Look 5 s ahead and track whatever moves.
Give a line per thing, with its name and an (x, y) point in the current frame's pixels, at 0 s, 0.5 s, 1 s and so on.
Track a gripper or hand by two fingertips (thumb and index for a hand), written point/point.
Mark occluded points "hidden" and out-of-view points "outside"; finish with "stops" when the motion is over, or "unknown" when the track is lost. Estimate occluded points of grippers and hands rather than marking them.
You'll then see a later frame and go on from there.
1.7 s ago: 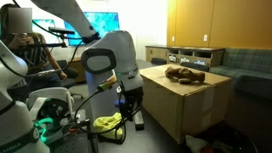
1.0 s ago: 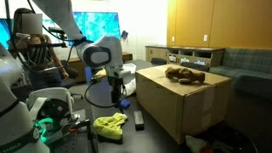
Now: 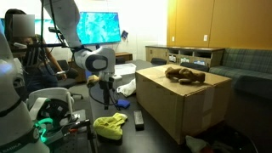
yellow-green cloth: (110, 126) (110, 126) (110, 127) (112, 127) (114, 125) (114, 115) (117, 91) (126, 62) (139, 50) (151, 51) (153, 56)
hand on the left: (22, 44)/(24, 47) outside outside outside outside (34, 34)/(37, 37) (48, 30)/(51, 33) (62, 31)/(65, 34) (71, 36)/(74, 39) (74, 41)/(77, 43) (58, 34)/(61, 36)
gripper: (107, 109)/(106, 101) (111, 121)/(109, 114) (115, 131)/(113, 123) (118, 133)/(114, 126) (119, 131)/(118, 128) (119, 119)/(119, 118) (121, 96)/(120, 95) (129, 66)/(128, 65) (141, 53)/(141, 53) (152, 54)/(152, 53) (159, 57)/(159, 56)

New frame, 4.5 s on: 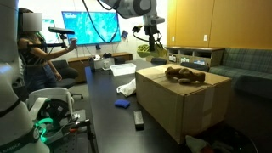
yellow-green cloth: (151, 51) (153, 57) (155, 63) (156, 68) stops
hand on the left: (74, 41)/(77, 44) (57, 33)/(60, 36) (40, 25)/(43, 28) (24, 18)/(27, 20) outside (20, 41)/(24, 44) (26, 52)/(30, 55) (26, 56)/(29, 59) outside outside outside
hand on the right: (61, 77)/(59, 80) (62, 78)/(60, 81) (63, 78)/(61, 81) (63, 78)/(62, 81) (64, 77)/(62, 80) (64, 76)/(62, 79) stops
gripper: (153, 54)/(153, 53) (159, 57)/(159, 56) (158, 59)/(160, 55) (147, 59)/(149, 56) (131, 71)/(131, 67) (120, 99)/(118, 93) (126, 112)/(122, 104) (131, 116)/(131, 105) (133, 122)/(138, 111) (133, 125)/(142, 116) (133, 126)/(144, 118)

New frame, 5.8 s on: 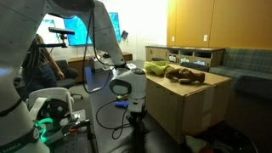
black whiteboard eraser: (137, 124) (130, 122) (123, 102) (126, 70) (142, 55) (154, 45) (160, 49) (168, 56) (172, 60) (176, 63) (179, 66)
hand on the left: outside (32, 36)/(36, 39) (44, 30)/(47, 32) (58, 28)/(62, 31) (67, 33)/(71, 35) (74, 38)/(77, 41) (76, 46)/(79, 49) (76, 50)/(79, 54) (72, 47)/(75, 50) (67, 42)/(71, 45) (61, 37)/(65, 40)
gripper: (135, 127)/(139, 124) (127, 127)/(131, 125) (121, 107)/(124, 106) (125, 74)/(128, 74) (142, 55)/(144, 55) (156, 49)/(157, 48) (162, 52)/(163, 50) (168, 60)/(168, 57) (178, 64)/(178, 62) (179, 65)/(180, 59) (177, 59)/(179, 53)

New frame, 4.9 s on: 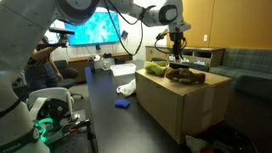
yellow-green cloth: (156, 68) (154, 69) (153, 70) (150, 71) (148, 72) (146, 73) stops
black whiteboard eraser: (179, 66) (178, 67) (177, 67) (176, 68) (174, 68) stops
hand on the left: (63, 37)/(67, 40) (50, 38)/(53, 40) (36, 38)/(40, 41) (37, 41)/(41, 44) (39, 44)/(42, 47) (40, 47)/(43, 50) (40, 51)/(43, 54) (35, 53)/(38, 56) stops
hand on the right: (62, 78)/(60, 81) (64, 77)/(62, 80) (65, 77)/(63, 79) (65, 77)/(63, 79) (66, 77)/(64, 79) (66, 76)/(64, 79) (68, 75)/(67, 78) stops
gripper: (178, 60)/(180, 54) (160, 63)/(162, 60) (137, 77)/(140, 74) (124, 90)/(128, 86) (122, 91)/(125, 86) (115, 91)/(117, 86) (116, 92)/(118, 86) (116, 97)/(119, 91) (116, 102)/(119, 96) (118, 104)/(121, 98) (118, 106)/(121, 100)

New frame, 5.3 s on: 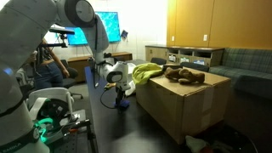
yellow-green cloth: (146, 73) (146, 73) (146, 73) (146, 73) (146, 73) (147, 72) (149, 71) (152, 68) (154, 65) (154, 68) (154, 69)
blue sponge: (122, 104) (118, 97) (113, 91) (115, 85) (122, 84) (128, 81) (133, 74) (140, 65) (150, 56) (158, 50) (161, 52)
hand on the left: (34, 53)/(37, 56) (34, 44)/(37, 47) (34, 36)/(38, 39) (39, 37)/(43, 39) (43, 39)/(47, 42) (47, 39)/(51, 42) (54, 36)/(57, 39) (60, 35)/(64, 38) (67, 36)/(71, 38) (73, 36)/(76, 39) (76, 41)/(79, 43)
gripper: (119, 106)/(121, 102) (119, 105)/(120, 101) (112, 95)/(112, 93) (113, 88)/(113, 86) (121, 88)/(122, 86) (127, 88)/(128, 85) (132, 80)/(132, 77) (137, 69)/(138, 67) (148, 60)/(148, 59) (156, 55)/(158, 53) (159, 54)/(161, 52)

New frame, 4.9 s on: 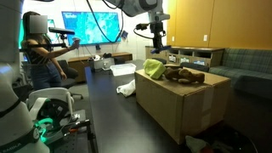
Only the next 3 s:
blue sponge: (161, 49) (163, 59) (165, 65) stops
hand on the left: (76, 40)/(79, 43) (73, 41)/(76, 44) (62, 36)/(65, 38) (36, 18)/(40, 19) (16, 5)/(21, 7) (4, 4)/(8, 7) outside
gripper: (159, 54)/(160, 52) (161, 57)/(162, 55) (163, 61)/(165, 57) (147, 63)/(147, 61) (130, 62)/(130, 60) (109, 68)/(110, 65) (93, 86)/(96, 82)

